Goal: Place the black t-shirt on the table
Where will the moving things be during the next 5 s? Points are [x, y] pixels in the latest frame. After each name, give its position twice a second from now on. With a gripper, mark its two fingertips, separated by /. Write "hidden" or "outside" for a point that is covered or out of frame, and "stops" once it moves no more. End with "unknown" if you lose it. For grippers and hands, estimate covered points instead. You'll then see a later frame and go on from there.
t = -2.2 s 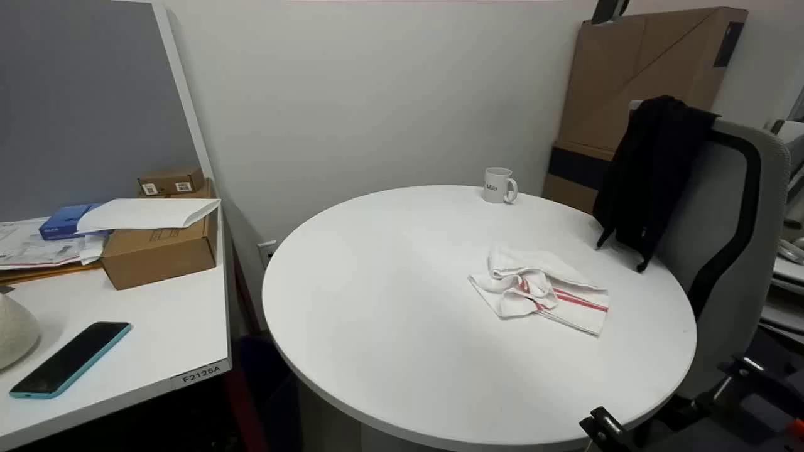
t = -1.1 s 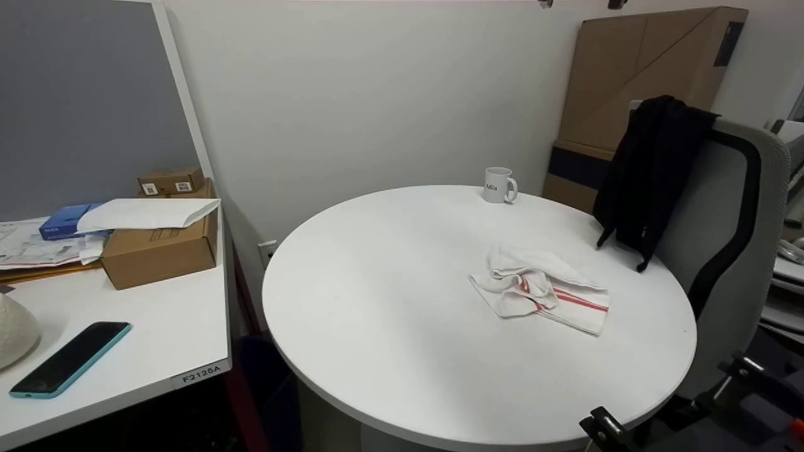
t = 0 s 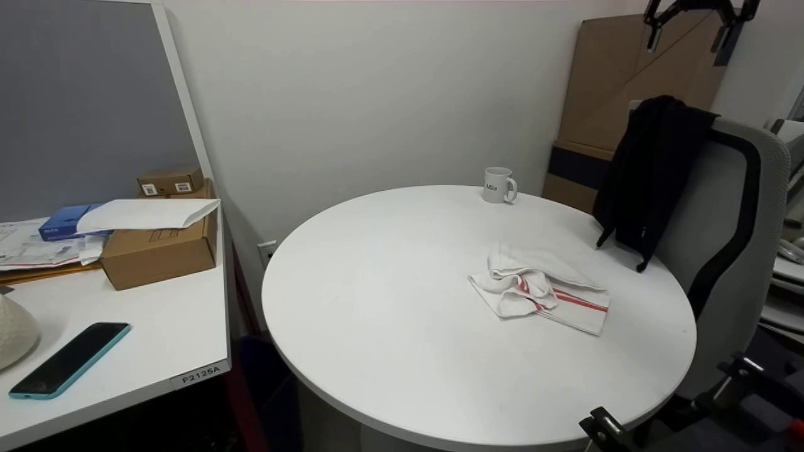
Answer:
black t-shirt: [649, 173] [649, 173] [649, 173] [649, 173] [649, 173] [649, 173] [649, 174] [648, 174] [637, 155] [624, 131] [610, 106]
gripper: [712, 51]/[654, 53] [692, 73]/[641, 67] [680, 79]/[630, 73] [678, 79]/[630, 74] [678, 86]/[630, 82] [674, 97]/[630, 93] [663, 100]/[641, 98] [653, 99]/[652, 99] [647, 82]/[645, 82] [629, 11]/[627, 11] outside

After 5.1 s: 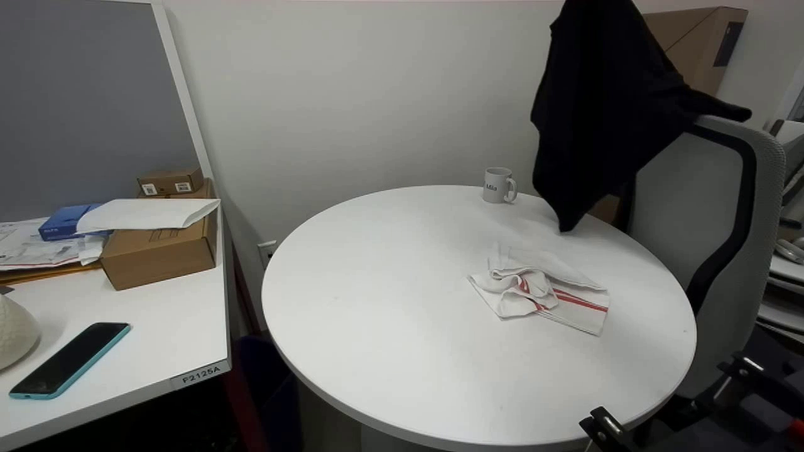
black t-shirt: [608, 103] [541, 90] [480, 108] [513, 127] [522, 138] [490, 151] [439, 196] [412, 247] stops
gripper: outside outside outside outside outside outside [410, 0]/outside outside [447, 8]/outside [457, 61]/[415, 52] [472, 89]/[433, 91]

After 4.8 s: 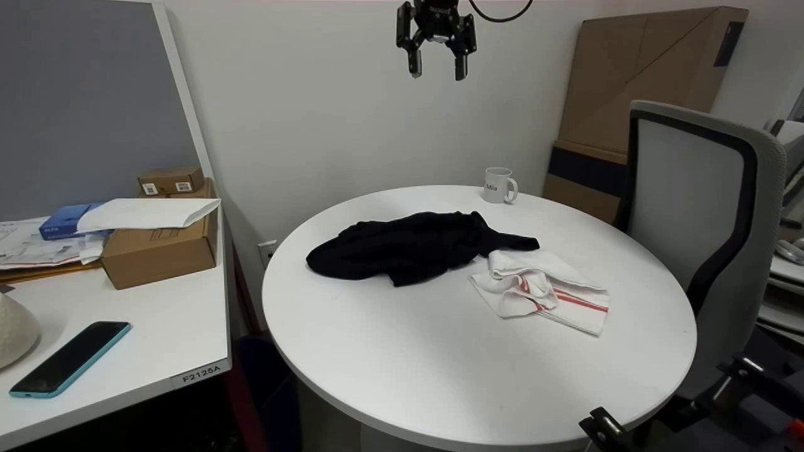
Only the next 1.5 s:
gripper: [462, 81]/[421, 80] [496, 97]/[457, 102] [536, 110]/[495, 118] [560, 115]/[517, 124]

